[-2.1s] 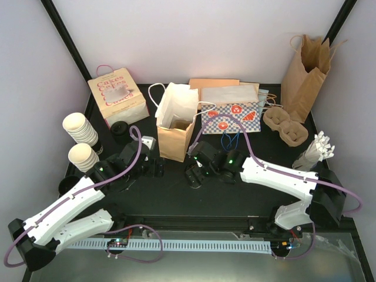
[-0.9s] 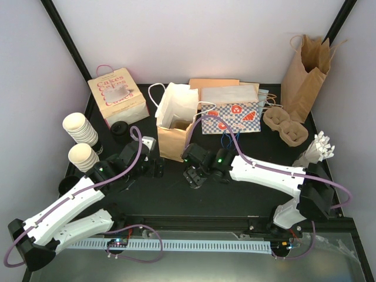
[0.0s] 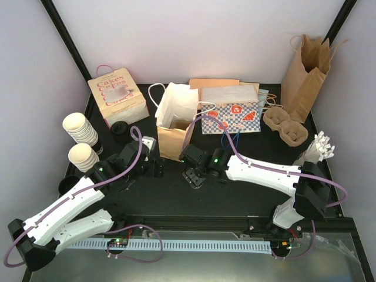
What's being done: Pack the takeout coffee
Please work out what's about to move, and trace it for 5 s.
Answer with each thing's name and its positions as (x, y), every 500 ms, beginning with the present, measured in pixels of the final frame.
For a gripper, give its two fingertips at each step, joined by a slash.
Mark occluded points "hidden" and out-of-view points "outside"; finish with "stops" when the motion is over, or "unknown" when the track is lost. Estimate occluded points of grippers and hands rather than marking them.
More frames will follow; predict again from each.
tan paper bag with white handles: (177, 123) (177, 123) (177, 123) (177, 123) (176, 123) (172, 125) (171, 131) (172, 138) (176, 143) (179, 144) (182, 146)
black lidded coffee cup: (194, 177) (197, 173) (198, 157) (210, 148) (222, 141) (225, 137) (215, 133) (205, 135) (199, 142) (196, 148) (194, 155)
brown pulp cup carrier: (177, 136) (177, 136) (177, 136) (177, 136) (177, 136) (174, 136) (168, 139) (167, 145) (171, 149) (174, 149) (177, 149)
left gripper: (164, 160)/(163, 175) (162, 160)/(160, 176) (149, 140)/(148, 154) (159, 120)/(158, 132) (166, 105)/(165, 113) (160, 112)/(160, 116) (160, 123)/(159, 126) (162, 135)/(160, 138) (165, 142)/(163, 145) (167, 144)/(165, 147) (170, 147)/(167, 150)
right gripper: (184, 175)/(196, 187) (187, 171)/(199, 184) (196, 150)/(200, 167) (214, 142)/(212, 158) (230, 136)/(223, 151) (234, 131)/(226, 146) (226, 127)/(218, 144) (217, 129)/(208, 145) (209, 136)/(201, 151) (204, 142)/(197, 157) (200, 148)/(194, 162)

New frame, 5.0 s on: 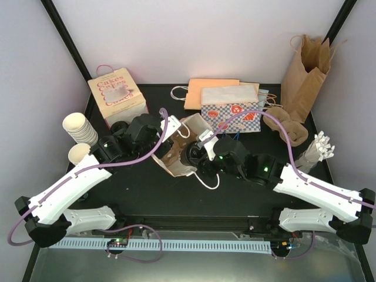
tan paper bag with white handles: (183, 146) (186, 155) (186, 156) (186, 156) (187, 157) (187, 159) (187, 159) (190, 162) (192, 164) (193, 165) (194, 167)
black lidded coffee cup: (193, 155) (190, 165) (190, 167) (192, 165) (191, 164) (188, 161) (188, 162) (190, 168) stops
brown pulp cup carrier: (177, 149) (181, 155) (183, 157) (183, 157) (184, 157) (184, 157) (184, 157) (187, 159) (189, 161) stops
left gripper: (170, 147)/(167, 150) (173, 152)/(170, 155) (173, 153)/(171, 156) (172, 155)/(170, 158) (172, 157)/(169, 160) (173, 158)/(170, 161) (174, 158)/(171, 161) (175, 159)/(172, 162) (177, 159)/(175, 162) (178, 161)/(176, 164) (179, 164)/(176, 166)
right gripper: (199, 148)/(193, 163) (197, 158)/(191, 173) (197, 160)/(191, 174) (198, 158)/(192, 173) (197, 157)/(189, 171) (195, 155)/(184, 168) (195, 156)/(184, 169) (196, 161)/(184, 174) (199, 164)/(186, 176) stops

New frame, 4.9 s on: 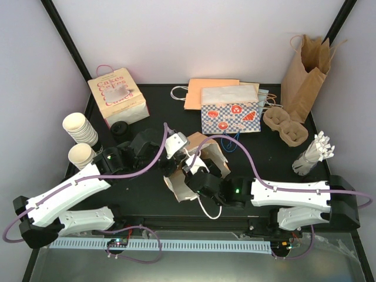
tan paper bag with white handles: (194, 166) (194, 169) (194, 172) (194, 173) (193, 175) (193, 177) (192, 179) (192, 181) (192, 182) stops
black lidded coffee cup: (192, 170) (192, 171) (191, 174) (191, 175) (190, 177) (186, 181) (185, 183) (184, 185) (182, 186) stops
left gripper: (179, 163)/(176, 166) (178, 165)/(176, 168) (179, 167)/(176, 170) (178, 168)/(175, 171) (176, 170)/(174, 173) (176, 173)/(173, 175) (175, 176)/(173, 179) (175, 179)/(172, 181) (173, 180)/(171, 182) (170, 177)/(167, 181) (162, 154)/(155, 169)
right gripper: (200, 164)/(186, 176) (200, 166)/(185, 176) (200, 170)/(184, 179) (200, 171)/(183, 180) (199, 173)/(182, 181) (196, 178)/(178, 184) (195, 181)/(175, 186) (194, 183)/(174, 187) (192, 184)/(173, 188) stops

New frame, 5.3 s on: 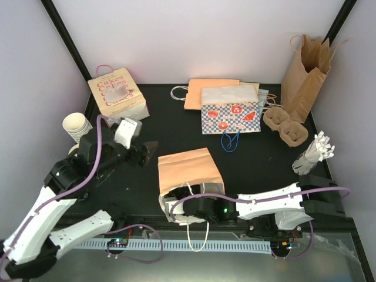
tan paper bag with white handles: (191, 184) (191, 183) (192, 181) (191, 180) (189, 181) (188, 181) (188, 182) (187, 182) (187, 182) (189, 177) (189, 162)
black lidded coffee cup: (180, 188) (180, 187) (180, 184) (179, 183) (178, 182) (177, 181) hidden hidden hidden hidden hidden
left gripper: (158, 142)/(149, 162) (155, 132)/(154, 145) (168, 127)/(167, 136) (176, 131)/(173, 138) (176, 135)/(172, 142) (176, 140)/(172, 147) (175, 142)/(171, 149) (174, 144)/(170, 151) (173, 144)/(169, 152) (173, 142)/(169, 150) (157, 130)/(157, 139)
right gripper: (190, 186)/(171, 190) (190, 185)/(171, 189) (190, 183)/(171, 186) (189, 182)/(170, 186) (188, 181)/(168, 184) (187, 180)/(168, 183) (187, 179)/(168, 182) (187, 178)/(168, 180) (187, 177)/(168, 180) (188, 172)/(169, 174) (188, 163)/(169, 164)

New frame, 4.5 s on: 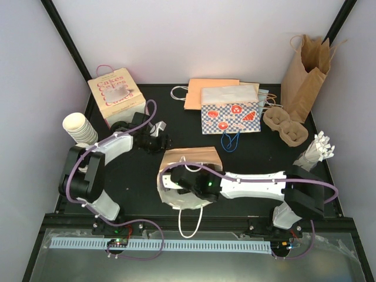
tan paper bag with white handles: (189, 177) (189, 162) (188, 151) (188, 147) (189, 147) (189, 146) (189, 145) stops
brown pulp cup carrier: hidden hidden (190, 157) (190, 155) (191, 154) (190, 153) (191, 151) stops
left gripper: (173, 142)/(169, 150) (158, 130)/(157, 139) (157, 131)/(156, 140) (156, 133)/(155, 141) (156, 136)/(155, 142) (156, 138)/(153, 143) (157, 141)/(154, 147) (158, 145)/(154, 150) (160, 148)/(156, 153) (165, 150)/(162, 155) (166, 150)/(165, 154)
right gripper: (188, 172)/(169, 174) (188, 163)/(169, 164) (188, 153)/(169, 154) (188, 150)/(169, 150) (188, 150)/(169, 150) (188, 150)/(168, 150) (188, 149)/(168, 148) stops

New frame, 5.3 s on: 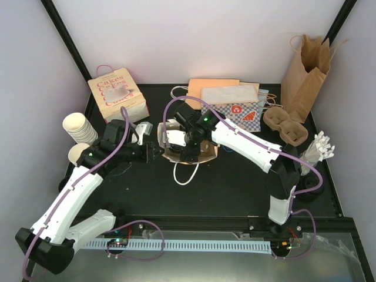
tan paper bag with white handles: (188, 142) (187, 142) (188, 136) (188, 134) (189, 133) (189, 132) (189, 130) stops
black lidded coffee cup: (178, 145) (178, 145) (179, 142) (179, 140) (179, 139) (179, 138) (179, 137) stops
left gripper: (163, 150)/(163, 153) (162, 147)/(162, 150) (164, 138)/(164, 141) (165, 136)/(164, 139) (165, 136)/(164, 139) (165, 135)/(164, 138) (162, 131)/(160, 136) (155, 125)/(151, 134) (153, 144)/(149, 156) (156, 165)/(153, 176) (160, 167)/(156, 178)
right gripper: (190, 148)/(167, 145) (192, 148)/(169, 145) (194, 151)/(178, 139) (199, 146)/(185, 133) (208, 142)/(194, 124) (212, 150)/(206, 131) (217, 147)/(214, 128) (221, 135)/(221, 115) (232, 146)/(232, 129) (236, 161)/(238, 145) (233, 162)/(236, 146)

